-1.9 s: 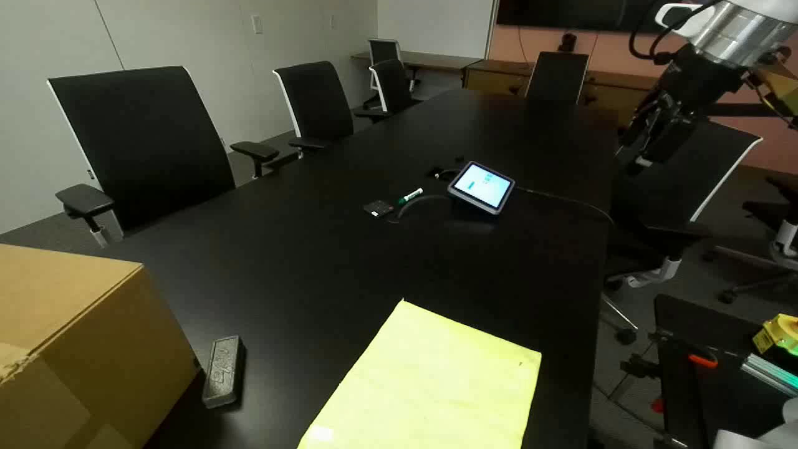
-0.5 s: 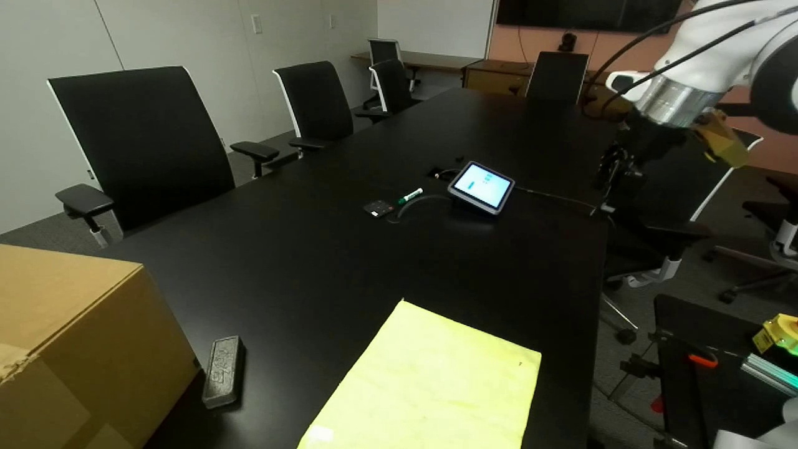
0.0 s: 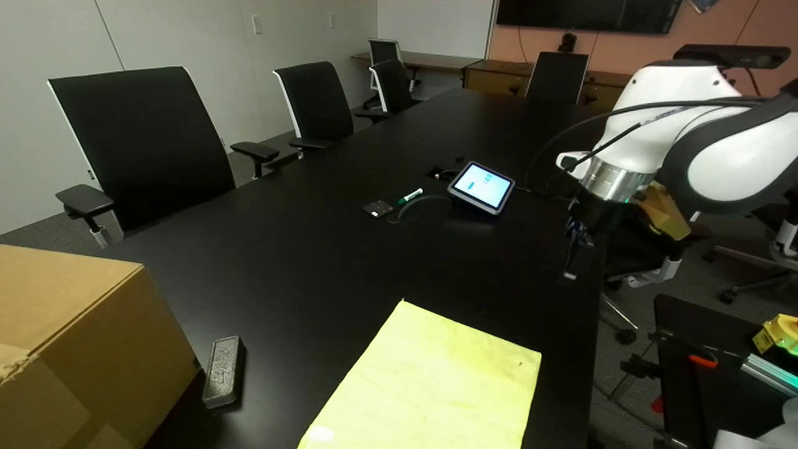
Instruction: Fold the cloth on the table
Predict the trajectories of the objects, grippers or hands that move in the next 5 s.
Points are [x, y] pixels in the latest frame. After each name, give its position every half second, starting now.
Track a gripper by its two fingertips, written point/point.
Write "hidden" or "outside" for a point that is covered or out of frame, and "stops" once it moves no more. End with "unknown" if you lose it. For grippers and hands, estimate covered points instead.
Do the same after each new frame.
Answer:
gripper: [562, 256]/[562, 284] [530, 301]/[529, 331] [525, 321]/[521, 350] [527, 338]/[521, 364] [525, 344]/[516, 367] [525, 345]/[516, 368] [519, 348]/[514, 370] [520, 354]/[517, 372] [522, 361]/[522, 371] [517, 360]/[517, 362] [504, 346]/[504, 347]

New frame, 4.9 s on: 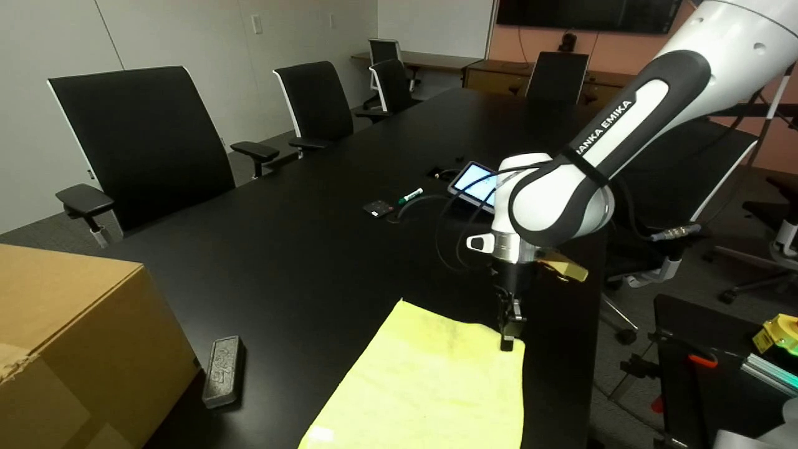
yellow cloth: [426, 394] [419, 393] [408, 392] [397, 391] [392, 390] stops
gripper: [506, 348]/[507, 349] [481, 331]/[482, 332] [456, 321]/[456, 322] [419, 307]/[419, 308] [408, 305]/[408, 309] [391, 280]/[385, 300] [402, 295]/[404, 324] [430, 352]/[447, 388] [435, 401]/outside [453, 404]/outside [457, 390]/[473, 437]

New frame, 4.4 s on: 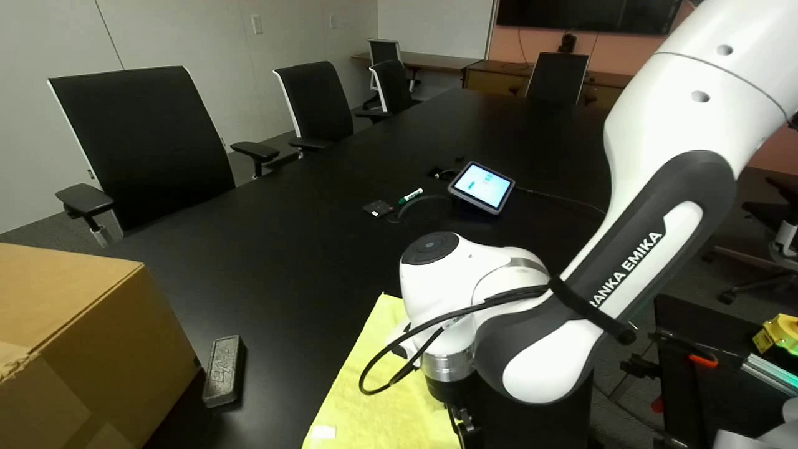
yellow cloth: [390, 389] [390, 389] [390, 389] [390, 389] [390, 389] [390, 389] [390, 389] [387, 387] [381, 384] [374, 382] [368, 380]
gripper: [450, 407]/outside [457, 393]/[474, 440] [456, 388]/[471, 434] [453, 400]/outside [450, 402]/outside [449, 392]/[467, 442] [449, 396]/[460, 427] [446, 406]/[447, 409] [421, 390]/[423, 393] [378, 391]/[379, 394] [333, 408]/[335, 410]

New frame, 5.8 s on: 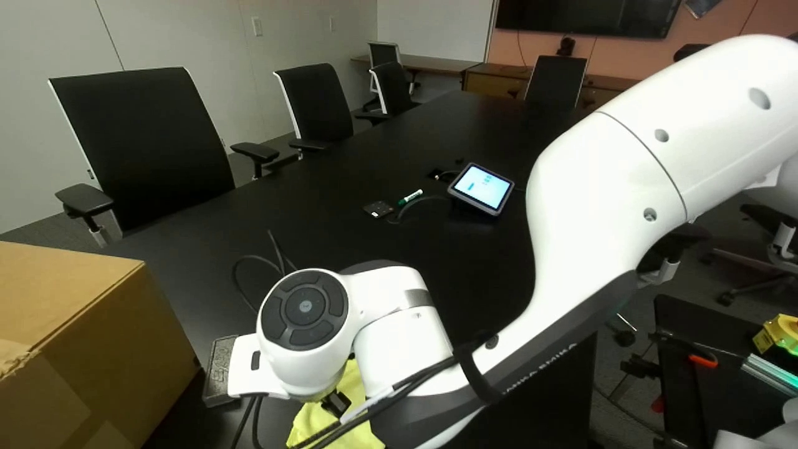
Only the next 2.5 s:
gripper: [306, 383]/[316, 393] [330, 294]/[351, 323] [400, 244]/[415, 276] [456, 215]/[464, 248] [513, 178]/[520, 210] [575, 133]/[588, 164]

